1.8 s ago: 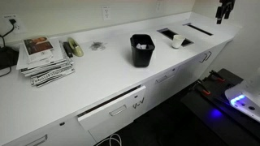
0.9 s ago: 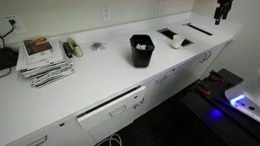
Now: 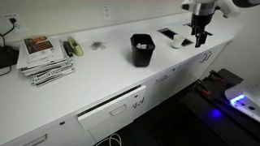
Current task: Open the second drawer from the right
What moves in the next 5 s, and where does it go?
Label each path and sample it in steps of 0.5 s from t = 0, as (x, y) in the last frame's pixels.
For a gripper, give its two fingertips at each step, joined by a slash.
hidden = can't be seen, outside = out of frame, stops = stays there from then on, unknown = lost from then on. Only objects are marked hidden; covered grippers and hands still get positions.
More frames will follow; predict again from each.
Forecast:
gripper: (193, 35)/(197, 47) (174, 57)/(184, 70) (170, 67)/(181, 79) (168, 68)/(179, 81) (154, 86)/(166, 99) (138, 104)/(148, 117) (134, 112)/(143, 126) (132, 111)/(141, 124) (129, 113)/(135, 123) (130, 113)/(134, 121) (130, 112)/(134, 120)

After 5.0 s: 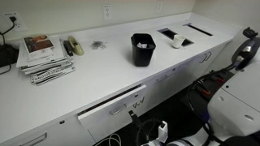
white drawer with wooden interior: (113, 108) (113, 108) (113, 108) (113, 108) (113, 108) (113, 108) (114, 109) (118, 113) (122, 117) (124, 118) (125, 119)
gripper: (130, 112)/(134, 120) (128, 110)/(131, 116) (125, 109)/(126, 115) (123, 105)/(123, 111) (123, 106)/(123, 109) (123, 108)/(123, 109) (123, 109)/(123, 110) (129, 120)/(129, 121) (138, 135)/(138, 135) (145, 144)/outside outside

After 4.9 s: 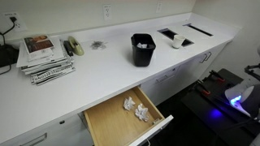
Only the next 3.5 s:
gripper: outside outside outside outside outside (133, 128)/outside (152, 105)/(153, 130) (176, 82)/(176, 108)

